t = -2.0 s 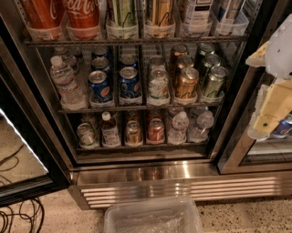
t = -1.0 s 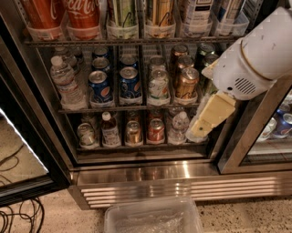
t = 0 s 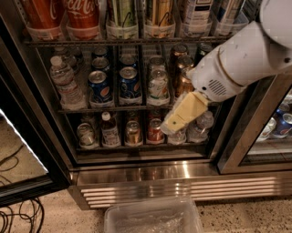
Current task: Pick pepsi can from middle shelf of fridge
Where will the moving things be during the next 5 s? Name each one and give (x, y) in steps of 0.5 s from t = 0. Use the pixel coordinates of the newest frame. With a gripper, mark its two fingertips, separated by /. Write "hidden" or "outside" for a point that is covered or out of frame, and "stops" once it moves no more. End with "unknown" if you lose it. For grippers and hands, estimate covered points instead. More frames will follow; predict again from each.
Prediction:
robot gripper: (164, 130)/(187, 75) (150, 117)/(185, 73) (145, 112)/(184, 73) (119, 124)/(160, 85) (101, 128)/(145, 89) (93, 129)/(138, 90) (92, 130)/(138, 92) (91, 133)/(141, 95) (90, 131)/(142, 95) (89, 128)/(143, 94) (88, 123)/(143, 92)

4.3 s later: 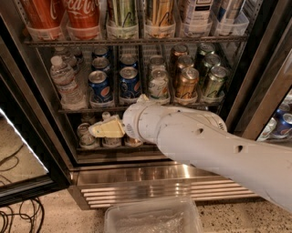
robot gripper: (90, 130)/(143, 95) (89, 125)/(143, 93) (87, 120)/(143, 91) (87, 115)/(142, 90) (89, 109)/(139, 88) (91, 104)/(137, 87) (90, 103)/(135, 87) (89, 105)/(134, 89) (85, 108)/(131, 91) (94, 107)/(139, 93) (99, 104)/(142, 91)

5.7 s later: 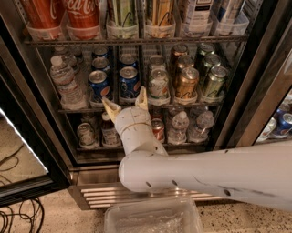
blue pepsi can: (130, 84) (130, 84) (130, 84) (130, 84) (130, 84) (130, 84) (130, 84) (131, 83) (133, 82) (137, 86) (140, 88)
blue pepsi can: (129, 71) (129, 71) (129, 71) (129, 71) (129, 71) (129, 71) (129, 71) (129, 71) (129, 71) (129, 76) (129, 83)
robot gripper: (103, 98)/(143, 87) (106, 94)/(141, 84) (109, 92)/(141, 83) (112, 89)/(142, 81) (115, 84)/(142, 78) (116, 81)/(143, 76) (116, 81)/(142, 76) (118, 78)/(144, 73) (118, 77)/(146, 71) (122, 81)/(150, 75) (127, 84)/(153, 77)

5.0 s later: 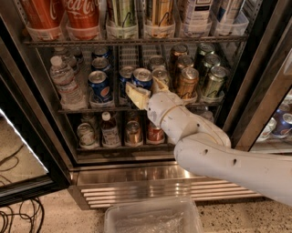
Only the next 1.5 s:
blue pepsi can: (140, 88) (135, 90) (132, 95) (129, 112)
robot gripper: (127, 84)/(153, 77) (121, 86)/(148, 78) (118, 90)/(146, 82) (114, 107)/(143, 96)

